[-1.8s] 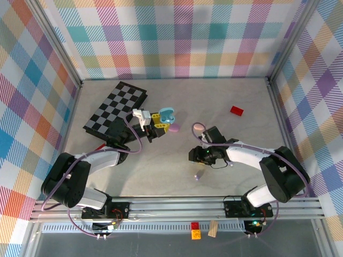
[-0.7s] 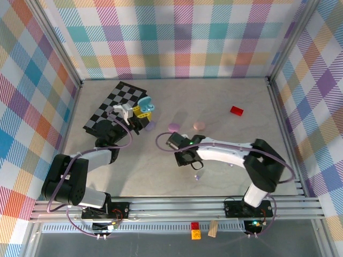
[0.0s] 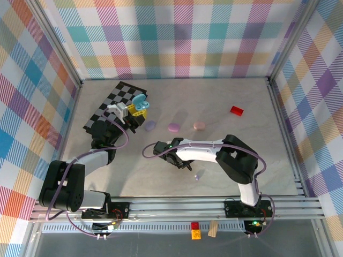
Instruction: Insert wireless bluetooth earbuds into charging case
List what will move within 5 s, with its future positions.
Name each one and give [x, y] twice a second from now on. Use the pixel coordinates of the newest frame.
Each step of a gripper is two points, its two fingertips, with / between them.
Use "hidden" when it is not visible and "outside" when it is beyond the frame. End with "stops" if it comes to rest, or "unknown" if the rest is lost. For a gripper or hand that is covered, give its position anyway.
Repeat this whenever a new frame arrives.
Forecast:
blue earbud charging case: [140, 102] [140, 102] [141, 103] [144, 104] [157, 110] [174, 118] [182, 123] stops
robot's left gripper: [141, 105]/[146, 109] [141, 105]/[146, 109] [142, 105]/[146, 109] [143, 105]/[147, 110] [157, 113]/[161, 118] [176, 120]/[179, 126] [182, 124]/[184, 131] stops
robot's right gripper: [188, 156]/[192, 152] [190, 156]/[193, 153] [191, 156]/[194, 154] [194, 153]/[197, 151] [193, 133]/[196, 133] [183, 125]/[186, 125] [180, 123]/[182, 123] [180, 122]/[182, 123] [180, 123]/[183, 123] [181, 121]/[187, 121] [181, 108]/[188, 107]

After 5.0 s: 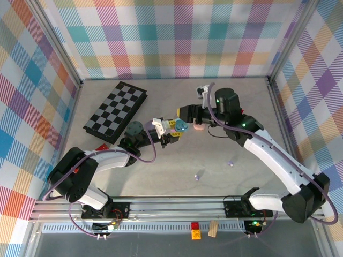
blue earbud charging case: [181, 124] [182, 126] [180, 122] [188, 125] [195, 129] [201, 133] [204, 138] [207, 144] stops
robot's left gripper: [182, 125]/[184, 131] [181, 124]/[184, 131] [181, 120]/[183, 127] [181, 119]/[184, 126] [178, 115]/[185, 133] [179, 128]/[183, 148] [176, 132]/[180, 151] [158, 116]/[167, 134] [149, 117]/[158, 129] [147, 122]/[155, 132] [149, 125]/[153, 130]
robot's right gripper: [180, 108]/[188, 107] [180, 114]/[188, 113] [187, 117]/[195, 120] [181, 115]/[183, 118] [190, 116]/[191, 118] [205, 133]/[207, 135] [205, 138]/[208, 140] [209, 135]/[218, 141] [210, 129]/[221, 133] stops

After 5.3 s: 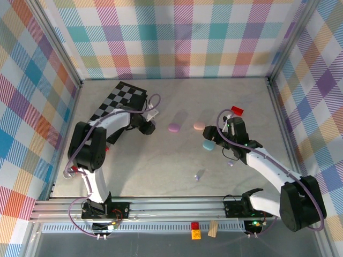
lavender earbud charging case: [151, 125] [168, 126] [177, 132] [179, 127] [181, 122] [182, 119] [180, 120] [179, 121] stops
robot's left gripper: [149, 125]/[153, 129] [168, 125]/[170, 132] [177, 131]/[179, 139] [178, 131]/[179, 140] [175, 123]/[180, 140] [177, 117]/[182, 131] [181, 117]/[184, 130] [182, 118]/[184, 129] stops
robot's right gripper: [208, 130]/[219, 134] [194, 122]/[203, 125] [181, 127]/[187, 130] [180, 130]/[182, 131] [188, 121]/[189, 122] [189, 113]/[188, 115] [187, 114]/[185, 116] stops

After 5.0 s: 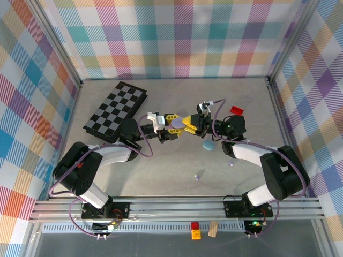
lavender earbud charging case: [178, 123] [178, 123] [180, 121] [181, 120] [180, 121] [180, 121] [180, 122] [180, 124] [180, 130] [179, 136] [179, 139]
robot's left gripper: [183, 120]/[185, 129] [183, 120]/[185, 130] [183, 120]/[184, 130] [182, 120]/[184, 131] [182, 118]/[184, 129] [182, 119]/[184, 128] [182, 119]/[184, 128] [183, 121]/[184, 128] [181, 130]/[181, 137] [179, 139]/[180, 145] [180, 139]/[180, 146]
robot's right gripper: [185, 117]/[184, 119] [185, 116]/[184, 118] [187, 115]/[186, 117] [188, 114]/[187, 116] [187, 115]/[186, 117] [187, 115]/[186, 117] [187, 116]/[186, 117] [189, 115]/[188, 120] [191, 123]/[201, 114] [180, 143]/[187, 125] [181, 142]/[188, 124]

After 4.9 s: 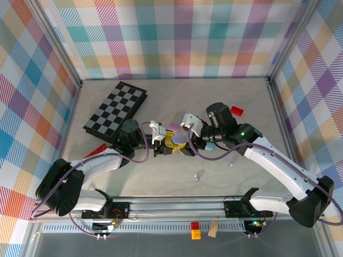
lavender earbud charging case: [179, 139] [178, 138] [178, 138] [179, 136] [178, 133] [177, 131] stops
robot's left gripper: [180, 139]/[180, 146] [180, 138]/[180, 145] [180, 139]/[180, 147] [180, 139]/[180, 146] [180, 133]/[180, 141] [178, 132]/[179, 139] stops
robot's right gripper: [180, 143]/[187, 124] [182, 139]/[190, 121] [186, 129]/[198, 112] [192, 134]/[205, 117] [215, 131]/[229, 131] [211, 154]/[223, 158] [226, 147]/[239, 155] [223, 152]/[235, 160] [223, 155]/[235, 163] [220, 158]/[231, 167] [226, 155]/[235, 162]

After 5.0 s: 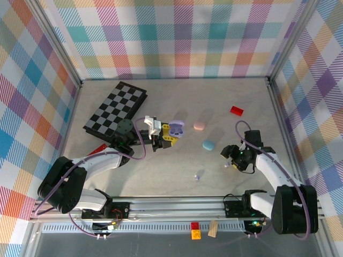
lavender earbud: [227, 164] [226, 165] [226, 165] [224, 164] [223, 164] [221, 155] hidden [180, 138] [180, 137] stops
robot's right gripper: [226, 155]/[235, 162] [224, 156]/[232, 163] [224, 159]/[230, 163] [224, 161]/[228, 164] [226, 161]/[227, 163] [223, 151]/[226, 153] [204, 132]/[207, 131] [184, 128]/[186, 126] [183, 130]/[185, 128] [181, 133]/[185, 129] [203, 134]/[209, 132]

